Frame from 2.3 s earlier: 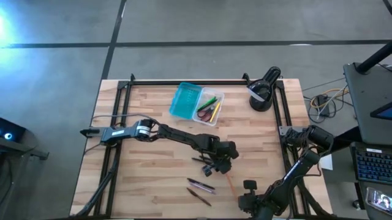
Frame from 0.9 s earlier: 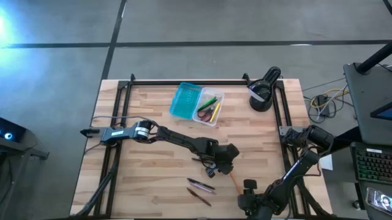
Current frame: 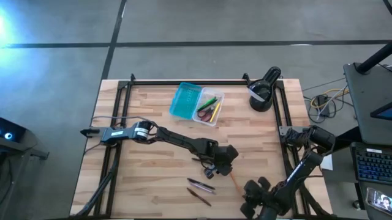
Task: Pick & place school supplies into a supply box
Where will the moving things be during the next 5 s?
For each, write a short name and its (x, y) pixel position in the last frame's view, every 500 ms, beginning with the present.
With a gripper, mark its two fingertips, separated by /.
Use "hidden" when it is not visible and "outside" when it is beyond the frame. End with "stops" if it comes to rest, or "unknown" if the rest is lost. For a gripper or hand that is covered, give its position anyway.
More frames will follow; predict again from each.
orange pencil: (236, 183) (235, 184) (234, 184) (231, 184) (229, 184) (227, 184) (227, 184) (228, 184) (228, 183) (228, 183) (227, 175)
robot's left gripper: (228, 170)/(226, 172) (229, 170)/(226, 172) (225, 171)/(222, 173) (219, 172)/(217, 175) (217, 176)/(215, 179) (217, 175)/(216, 179) (219, 175)/(217, 178) (221, 172)/(219, 176) (220, 171)/(218, 174) (220, 175)/(220, 175) (219, 169)/(219, 169)
robot's right gripper: (243, 196)/(245, 194) (246, 206)/(246, 206) (244, 199)/(244, 199) (246, 200)/(246, 200) (243, 197)/(243, 197) (241, 197)/(242, 197) (241, 196)/(241, 196) (241, 196)/(241, 196) (241, 195)/(242, 195) (241, 195)/(242, 195) (242, 191)/(242, 191)

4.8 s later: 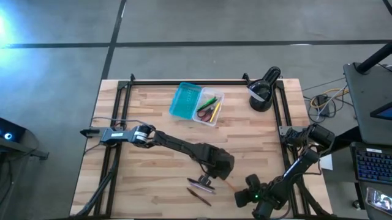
orange pencil: (228, 183) (225, 164) (208, 117) (208, 112) (207, 107) stops
robot's left gripper: (219, 173)/(219, 174) (217, 161)/(217, 161) (200, 126)/(200, 127) (197, 111)/(198, 111) (204, 111)/(205, 111) (202, 105)/(203, 106) (213, 114)/(214, 116) (208, 138)/(209, 141) (196, 159)/(197, 161) (191, 152)/(193, 154) (188, 146)/(189, 148)
robot's right gripper: (241, 195)/(242, 195) (251, 175)/(251, 175) (254, 162)/(254, 162) (259, 152)/(259, 152) (260, 150)/(261, 150) (260, 151)/(260, 151) (256, 154)/(256, 154) (242, 167)/(245, 160) (231, 170)/(231, 163) (221, 164)/(222, 157) (220, 162)/(220, 159)

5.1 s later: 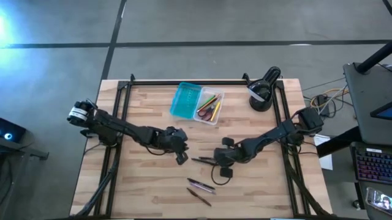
black pen: (213, 159) (211, 133) (209, 108) (211, 110) stops
black pen: (205, 162) (205, 162) (205, 162) (205, 162) (205, 161) (207, 158) (207, 158) (206, 159) (203, 151) (204, 113) (206, 105)
robot's left gripper: (188, 145)/(189, 147) (188, 145)/(189, 147) (188, 145)/(189, 147) (193, 150)/(193, 153) (198, 162)/(198, 164) (202, 155)/(201, 158) (203, 150)/(202, 155) (202, 154)/(201, 158) (200, 153)/(200, 153) (203, 115)/(203, 115) (204, 103)/(206, 103)
robot's right gripper: (220, 160)/(220, 159) (214, 129)/(214, 128) (208, 111)/(211, 111) (208, 118)/(212, 114) (214, 124)/(218, 119) (215, 127)/(219, 121) (215, 127)/(220, 122) (216, 128)/(221, 123) (228, 120)/(234, 117) (231, 121)/(236, 118) (232, 123)/(237, 120)

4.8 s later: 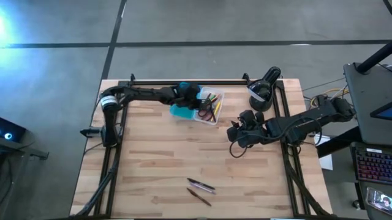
black pen: (203, 104) (209, 107) stops
black pen: (201, 183) (201, 183) (201, 183) (201, 183) (201, 183) (201, 183) (203, 178) (206, 150) (206, 105) stops
robot's left gripper: (202, 106)/(203, 106) (208, 107)/(210, 108) (196, 157)/(195, 160) (194, 179)/(192, 183) (200, 180)/(198, 184) (200, 180)/(199, 184) (199, 178)/(198, 180) (205, 153)/(205, 154) (205, 106)/(205, 106) (205, 102)/(207, 102) (205, 126)/(206, 128)
robot's right gripper: (232, 122)/(237, 119) (232, 127)/(237, 124) (232, 143)/(235, 137) (230, 152)/(233, 147) (229, 154)/(231, 148) (229, 153)/(232, 148) (231, 153)/(233, 148) (230, 149)/(233, 144) (230, 146)/(233, 142) (227, 157)/(230, 152) (222, 173)/(224, 167)

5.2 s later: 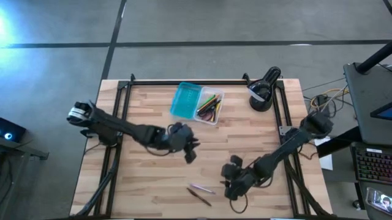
lavender pen: (203, 189) (203, 189) (203, 185) (205, 169) (209, 118) (207, 109) stops
robot's left gripper: (199, 138)/(200, 141) (181, 156)/(182, 158) (176, 160)/(177, 163) (175, 161)/(176, 164) (175, 160)/(176, 163) (176, 158)/(177, 161) (177, 160)/(178, 162) (184, 182)/(183, 185) (195, 196)/(194, 199) (200, 194)/(199, 197) (199, 196)/(198, 199)
robot's right gripper: (220, 181)/(222, 175) (210, 195)/(212, 187) (207, 190)/(209, 185) (206, 171)/(207, 171) (211, 123)/(211, 123) (213, 112)/(213, 112) (207, 115)/(213, 112) (206, 156)/(210, 149) (215, 169)/(220, 163) (220, 172)/(225, 165) (224, 173)/(229, 165)

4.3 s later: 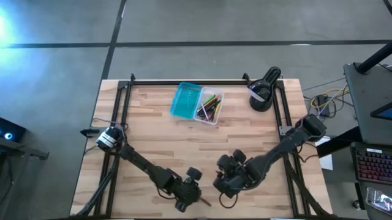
dark brown pen: (199, 197) (199, 195) (199, 193) (201, 154) (204, 105) (208, 100) (214, 100) (215, 100) (216, 106) (216, 111) (216, 111)
robot's left gripper: (200, 192)/(199, 195) (200, 195)/(199, 198) (200, 193)/(199, 195) (199, 171)/(199, 171) (206, 106)/(206, 106) (208, 100)/(209, 100) (199, 98)/(201, 99) (216, 93)/(218, 94) (217, 100)/(218, 101) (212, 89)/(214, 90) (169, 88)/(171, 89)
robot's right gripper: (217, 171)/(222, 165) (223, 173)/(228, 166) (228, 174)/(232, 167) (246, 155)/(253, 150) (251, 134)/(257, 132) (249, 126)/(255, 125) (251, 124)/(257, 122) (250, 125)/(256, 124) (250, 125)/(255, 124) (250, 125)/(255, 124) (245, 131)/(249, 129)

